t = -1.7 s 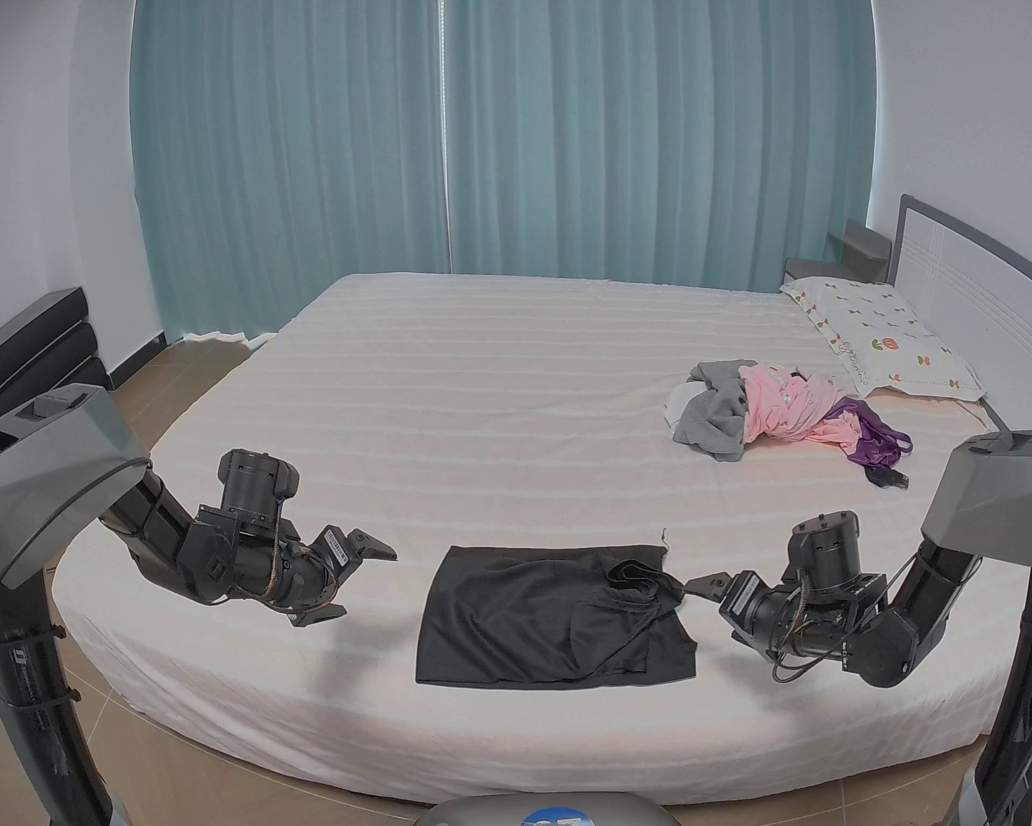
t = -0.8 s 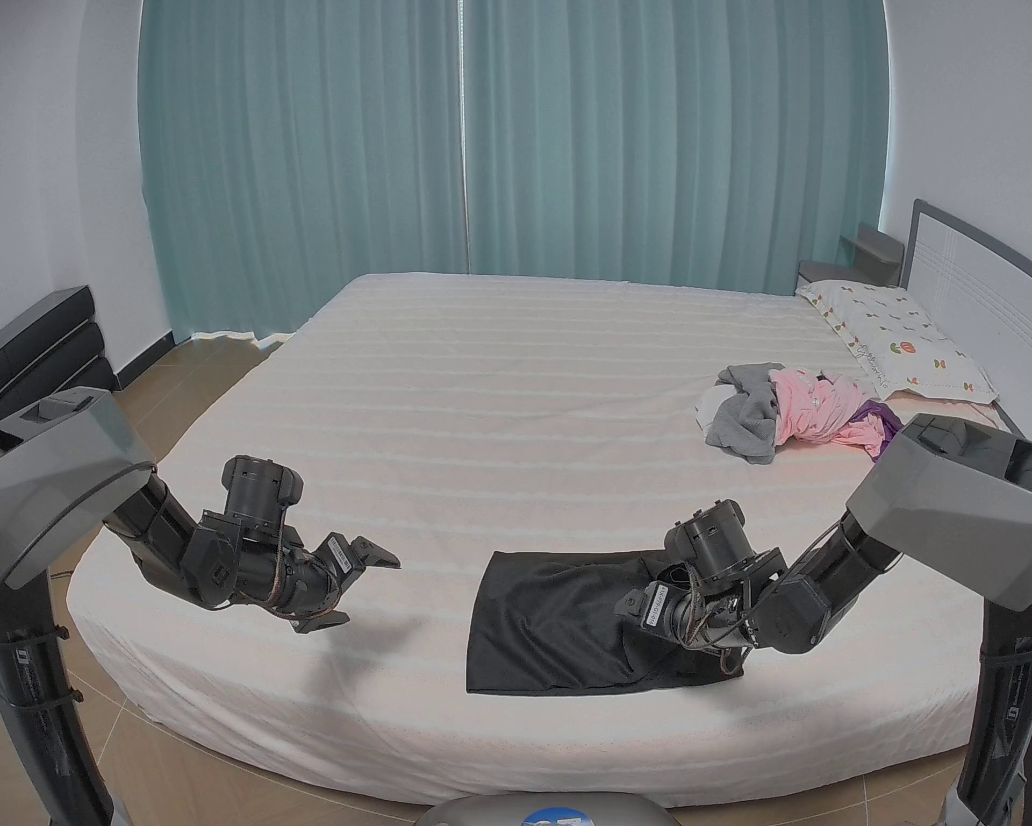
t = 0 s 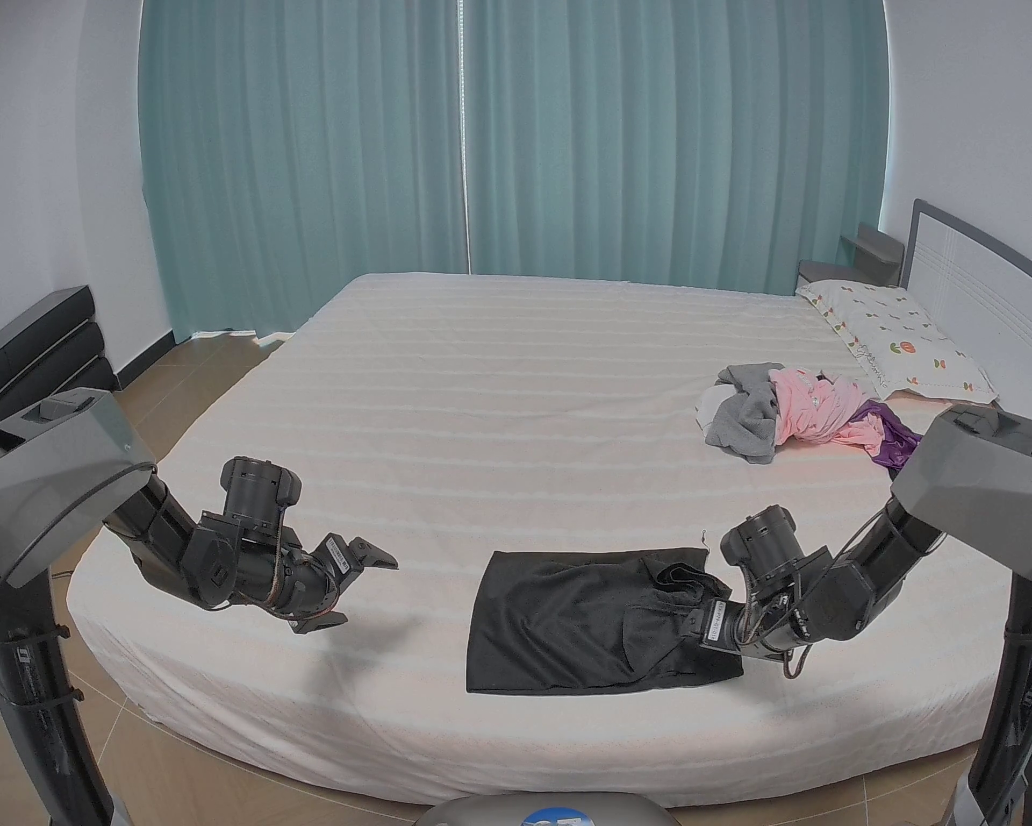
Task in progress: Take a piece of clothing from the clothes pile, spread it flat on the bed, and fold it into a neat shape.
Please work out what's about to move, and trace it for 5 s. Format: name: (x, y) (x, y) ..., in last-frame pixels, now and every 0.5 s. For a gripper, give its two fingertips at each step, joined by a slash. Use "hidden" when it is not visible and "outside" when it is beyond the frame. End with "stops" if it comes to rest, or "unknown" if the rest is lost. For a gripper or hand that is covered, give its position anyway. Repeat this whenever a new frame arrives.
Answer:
robot's right gripper: (686, 632)/(755, 647) (662, 598)/(732, 621) (637, 605)/(708, 626) (668, 632)/(739, 646) (663, 598)/(733, 619) (622, 601)/(694, 619) (669, 634)/(742, 645) (704, 633)/(775, 649) (681, 620)/(740, 638) (731, 647)/(735, 648) (706, 609)/(769, 630)

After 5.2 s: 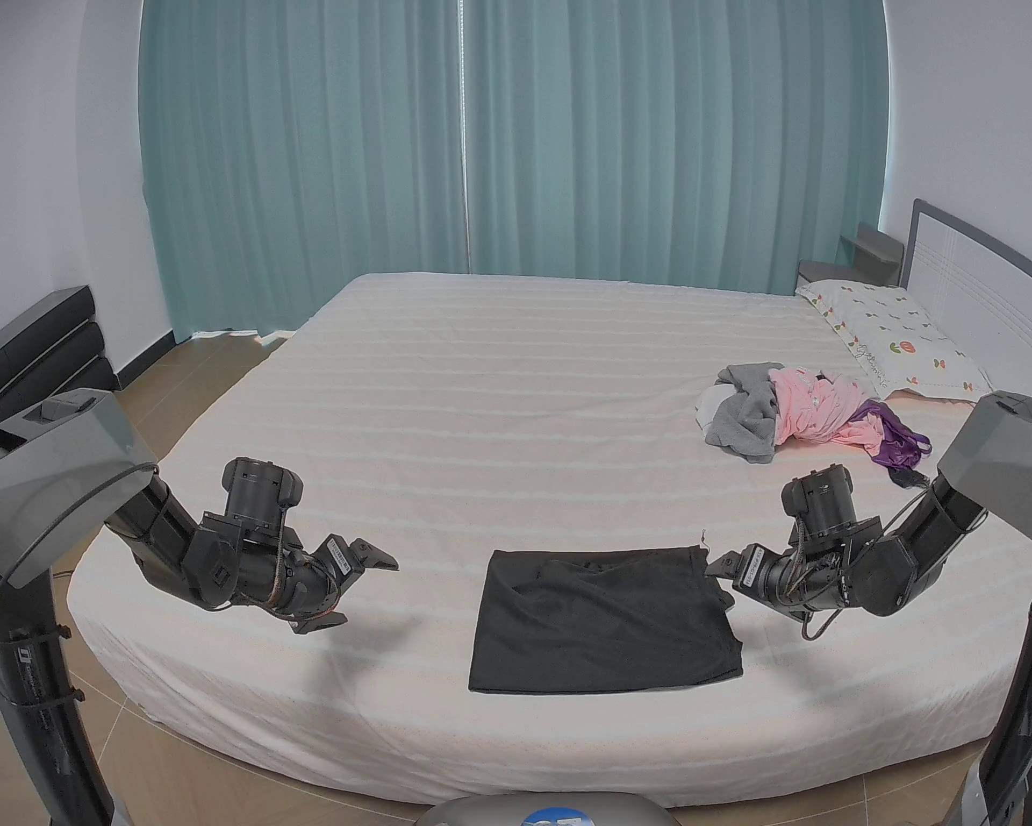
black garment: (603, 623) (605, 623) (576, 624) (553, 631) stops
robot's left gripper: (345, 615)/(395, 564) (350, 616)/(398, 563) (354, 617)/(403, 564) (372, 606)/(424, 556) (405, 578)/(463, 539) (424, 586)/(478, 556) (434, 570)/(438, 568) (434, 572)/(437, 570) (431, 572)/(435, 570) (432, 572)/(435, 570) (421, 580)/(445, 564)
robot's right gripper: (711, 573)/(770, 603) (701, 566)/(756, 603) (699, 570)/(754, 607) (689, 569)/(744, 606) (677, 561)/(730, 599) (662, 558)/(716, 595) (638, 549)/(692, 584) (618, 542)/(667, 573) (665, 560)/(668, 562) (670, 556)/(673, 558) (662, 550)/(684, 564)

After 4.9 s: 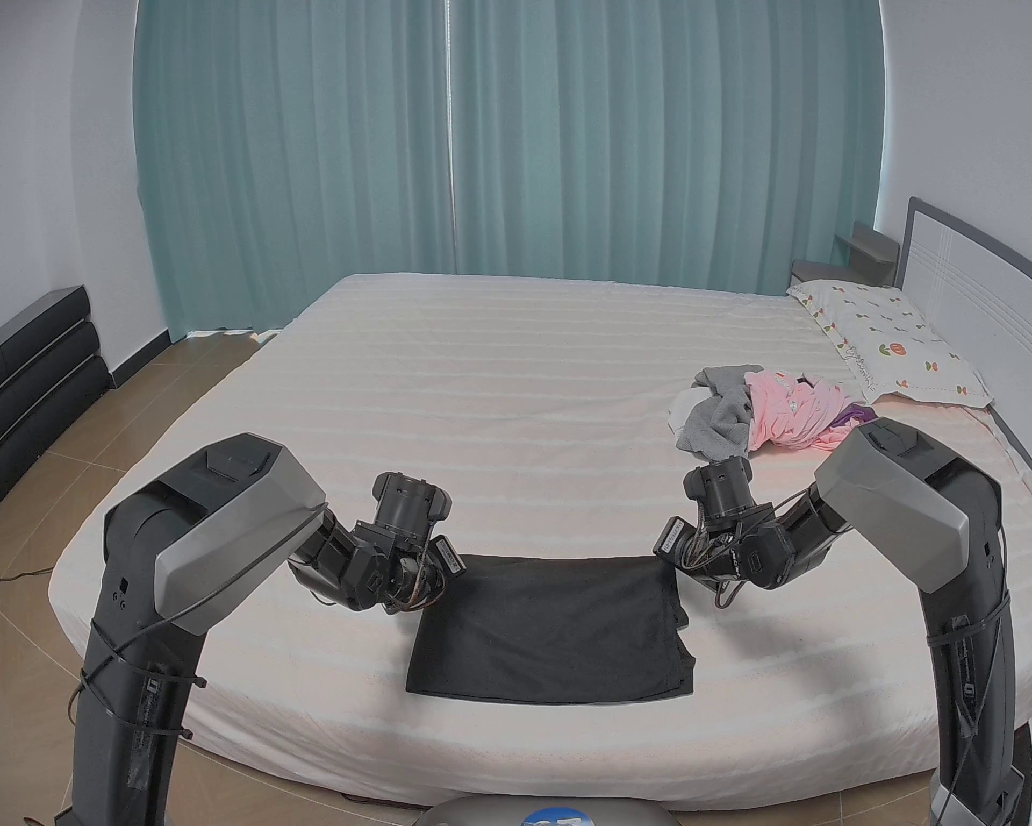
robot's left gripper: (429, 575)/(438, 570) (402, 588)/(457, 545) (380, 605)/(426, 548) (376, 597)/(420, 540) (376, 600)/(421, 543) stops
robot's right gripper: (670, 554)/(677, 559) (650, 551)/(703, 587) (646, 596)/(701, 624) (636, 613)/(692, 637) (635, 635)/(694, 654) (621, 649)/(683, 663) (624, 654)/(682, 664) (674, 669)/(678, 669) (672, 668)/(698, 670) (644, 576)/(703, 593) (635, 548)/(687, 571)

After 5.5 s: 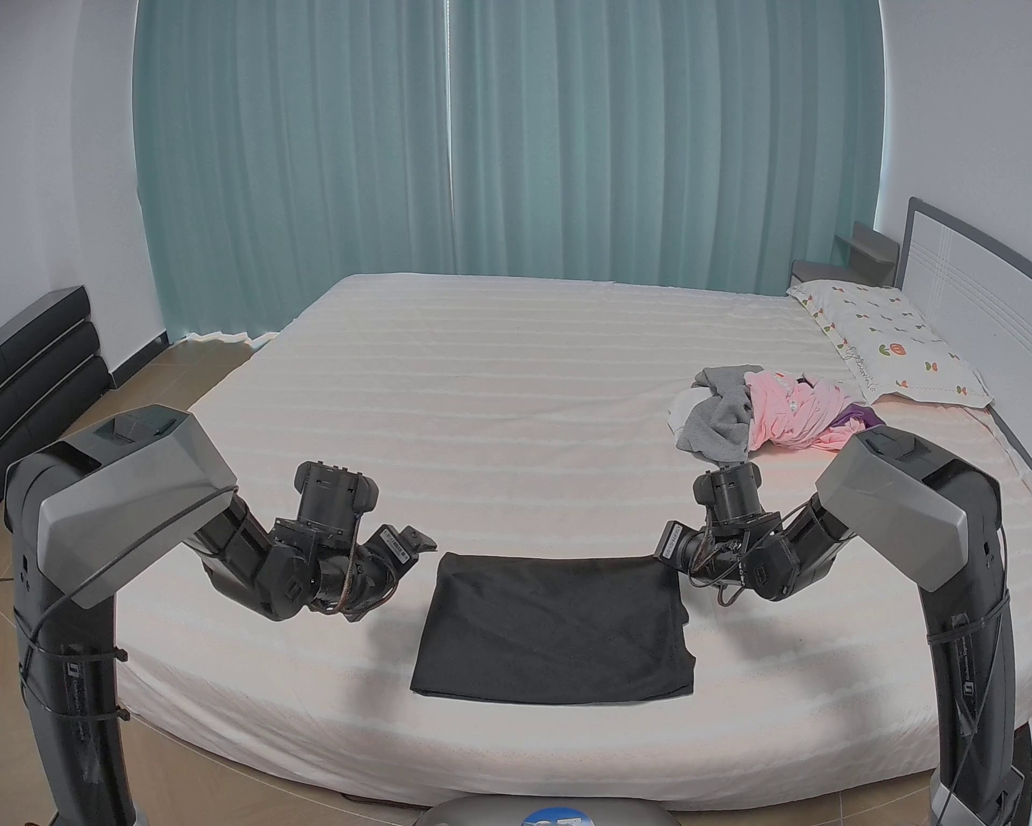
robot's left gripper: (382, 595)/(432, 545) (409, 576)/(466, 538) (421, 578)/(479, 541) (445, 561)/(451, 558) (434, 558)/(437, 555) (433, 560)/(438, 557) (412, 588)/(464, 543) (415, 610)/(476, 581) (416, 616)/(478, 592) (443, 608)/(447, 606) (443, 609)/(447, 607)
robot's right gripper: (667, 553)/(670, 555) (677, 546)/(680, 548) (679, 549)/(682, 550) (679, 551)/(682, 553) (678, 549)/(681, 550) (677, 547)/(692, 555) (663, 538)/(713, 572) (676, 555)/(722, 593) (670, 564)/(716, 603) stops

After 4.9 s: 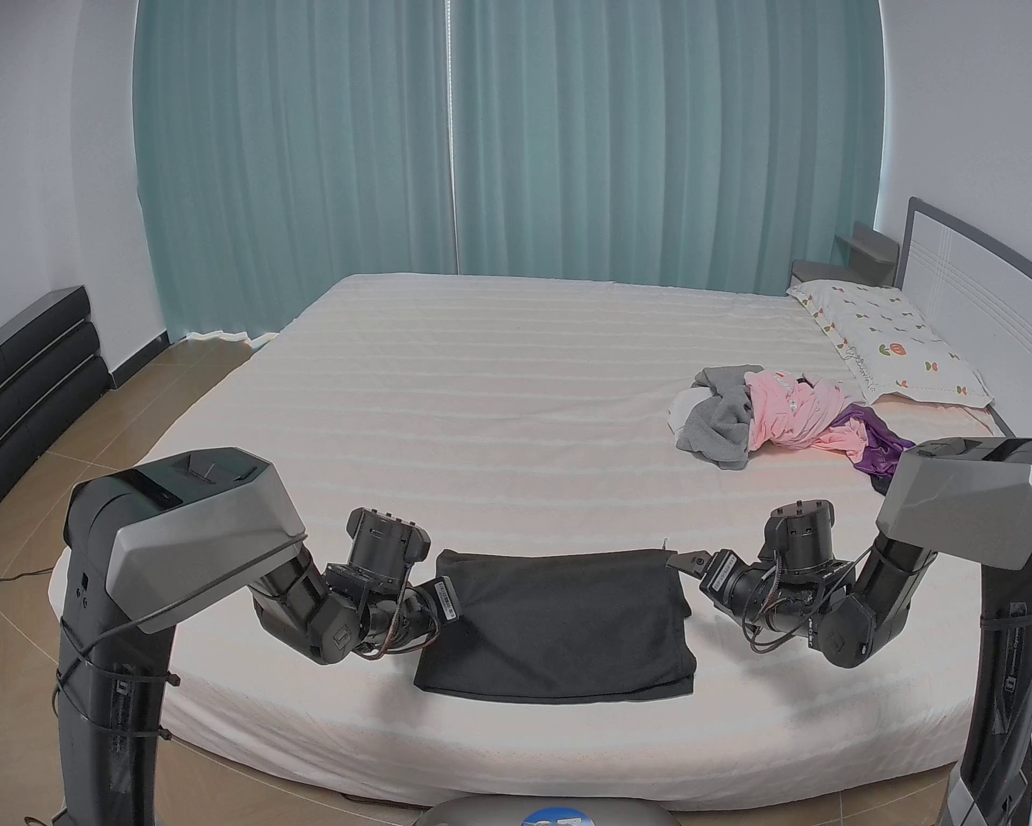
robot's left gripper: (442, 609)/(446, 607) (442, 606)/(446, 605) (435, 601)/(439, 598) (422, 596)/(425, 593) (424, 596)/(428, 594) (402, 609)/(449, 584) (387, 606)/(442, 564) (324, 531)/(371, 466) (163, 467)/(216, 397) outside/(31, 460) outside
robot's right gripper: (673, 563)/(717, 603) (673, 564)/(718, 604) (673, 565)/(718, 605) (673, 566)/(717, 605) (667, 568)/(712, 607) (664, 571)/(710, 609) (669, 570)/(714, 610) (740, 496)/(779, 547) (899, 449)/(935, 485) (963, 566)/(1005, 554) (979, 690)/(1031, 632)

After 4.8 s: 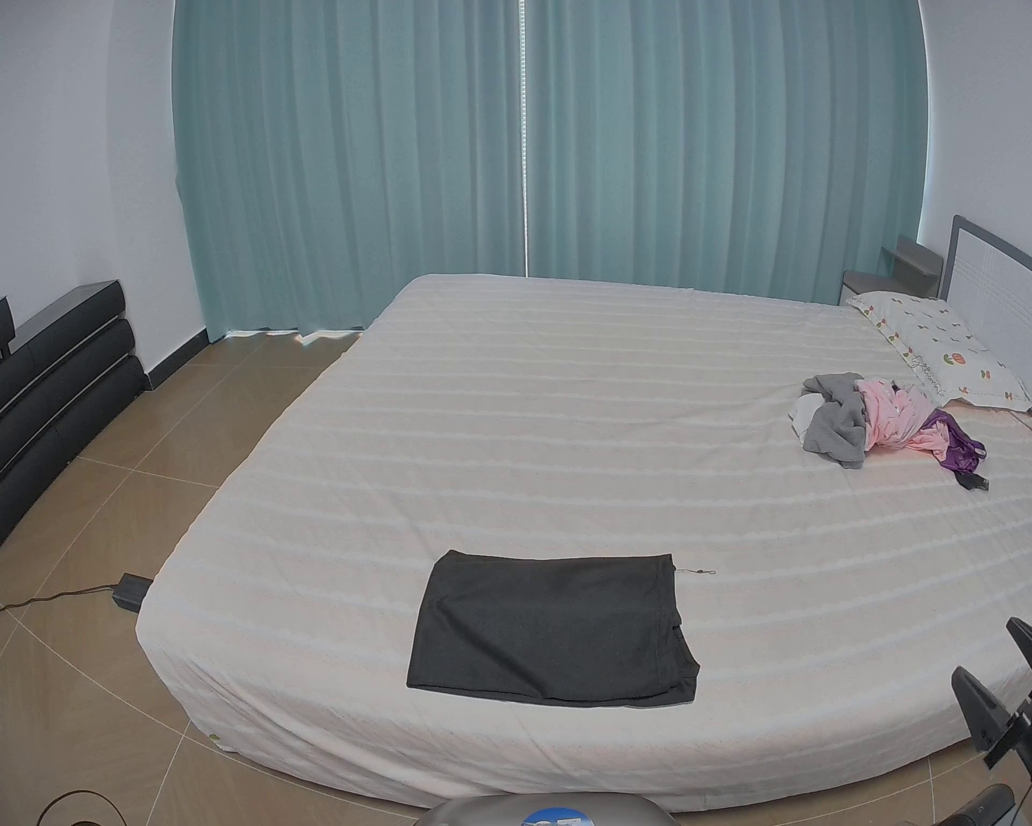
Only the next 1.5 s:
robot's left gripper: outside outside outside/(45, 666) (18, 672)/(87, 699)
robot's right gripper: (957, 666)/(1008, 622) (1001, 685)/outside (976, 689)/outside (968, 695)/(1023, 658)

